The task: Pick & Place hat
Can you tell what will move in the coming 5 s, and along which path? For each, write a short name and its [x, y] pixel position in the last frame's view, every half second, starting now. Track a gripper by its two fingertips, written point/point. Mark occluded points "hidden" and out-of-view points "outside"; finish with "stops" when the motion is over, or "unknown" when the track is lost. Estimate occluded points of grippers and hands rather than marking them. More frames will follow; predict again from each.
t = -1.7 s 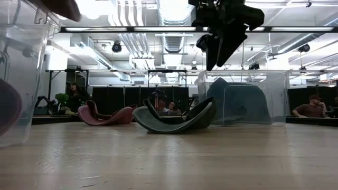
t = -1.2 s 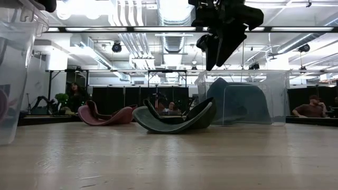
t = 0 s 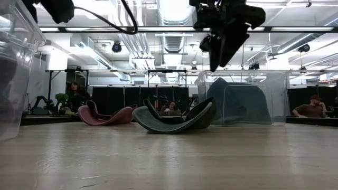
dark green cap: [175, 117] [175, 117] [175, 117] [175, 117] [175, 117] [175, 117] [175, 117] [173, 117] [169, 115] [168, 96] [179, 64]
dark brownish cap: [4, 71] [3, 78] [3, 83] stops
left gripper: [3, 45]/[8, 47] outside outside [107, 5]/[110, 6] [118, 7]/[120, 8] [118, 7]/[120, 8] [119, 7]/[121, 8] [119, 7]/[121, 8] [120, 7]/[122, 8] stops
right gripper: [212, 72]/[222, 67] [223, 42]/[236, 38] [231, 22]/[244, 18] [224, 42]/[231, 33] [219, 66]/[223, 83] [209, 89]/[222, 104] [201, 96]/[213, 109] [194, 106]/[207, 114] [196, 109]/[202, 113] [211, 94]/[215, 97] [218, 61]/[221, 63]

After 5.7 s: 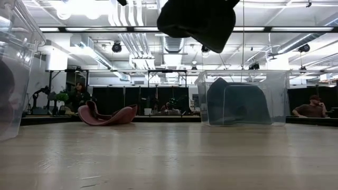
dark green cap: [197, 18] [214, 47] [237, 79] [246, 91] stops
clear plastic bin with blue cap: [243, 98] [243, 98] [243, 98] [253, 97] stops
left gripper: [123, 5]/[125, 6] [123, 5]/[126, 6] [124, 4]/[127, 5] [124, 4]/[127, 5] [124, 4]/[127, 5] [124, 4]/[127, 5] [125, 6]/[128, 7] [121, 8]/[124, 9] [116, 11]/[119, 11] [112, 13]/[115, 13] [113, 17]/[117, 17]
right gripper: [222, 9]/[226, 12] [236, 33]/[240, 34] [251, 62]/[255, 63] [257, 72]/[262, 74] [253, 68]/[261, 72] [244, 52]/[249, 57] [214, 41]/[216, 44] [174, 40]/[178, 49] [145, 64]/[152, 73] [125, 86]/[135, 96] [129, 92]/[139, 101]

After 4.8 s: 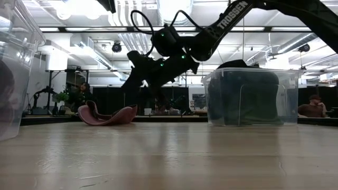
pinkish red cap: [108, 115] [108, 115] [108, 115] [108, 115] [108, 115] [107, 115] [113, 113] [131, 81] [146, 32] [149, 3] [163, 1]
left gripper: [112, 13]/[115, 13] [115, 23]/[119, 23] [120, 46]/[124, 46] [125, 74]/[132, 72] [126, 97]/[134, 95] [126, 110]/[132, 108] [125, 108]/[129, 106] [133, 66]/[136, 65] [139, 16]/[143, 16] outside outside
right gripper: [120, 92]/[133, 102] [142, 93]/[148, 98] [190, 56]/[193, 59] [218, 26]/[221, 29] [220, 31]/[222, 34] [220, 36]/[222, 38] [219, 37]/[221, 40] [218, 37]/[220, 39] [218, 36]/[220, 38] [218, 35]/[220, 38] [211, 23]/[213, 25]

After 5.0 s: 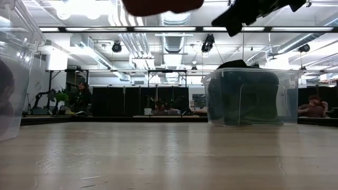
pinkish red cap: [163, 1] hidden hidden hidden hidden hidden hidden hidden hidden hidden [170, 2]
right gripper: [211, 23]/[213, 25] [202, 14]/[204, 17] outside outside outside outside outside outside outside outside outside

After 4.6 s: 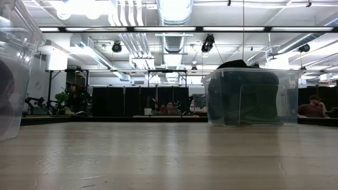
pinkish red cap: hidden [170, 2] [185, 14] [182, 20] [165, 32] [162, 29] [157, 28] [129, 32] hidden hidden [53, 3]
left gripper: outside outside outside outside [135, 22]/[154, 13] [138, 24]/[151, 16] [143, 24]/[149, 20] [132, 26]/[136, 24] outside outside outside
right gripper: outside outside [188, 5]/[191, 8] [192, 12]/[195, 16] [195, 18]/[199, 22] [191, 18]/[195, 23] [184, 18]/[190, 27] [189, 24]/[194, 40] [191, 28]/[197, 44] [189, 37]/[193, 51] [188, 46]/[193, 58]

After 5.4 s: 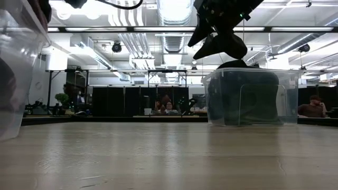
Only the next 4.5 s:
pinkish red cap: [22, 13] [15, 16] [14, 37] [13, 58] [13, 79] [13, 92] stops
dark brownish cap: [4, 83] [2, 85] [2, 88] [2, 80] [2, 66] [2, 58] stops
left gripper: [22, 12]/[26, 11] [12, 15]/[16, 13] [9, 32]/[15, 33] outside outside outside [88, 12]/[91, 14] outside outside [99, 4]/[101, 5]
right gripper: [188, 46]/[193, 59] [188, 46]/[193, 59] [188, 46]/[193, 59] [188, 46]/[193, 58] [188, 46]/[192, 58] [188, 46]/[192, 57] [186, 45]/[190, 51] outside outside [268, 5]/[269, 7]

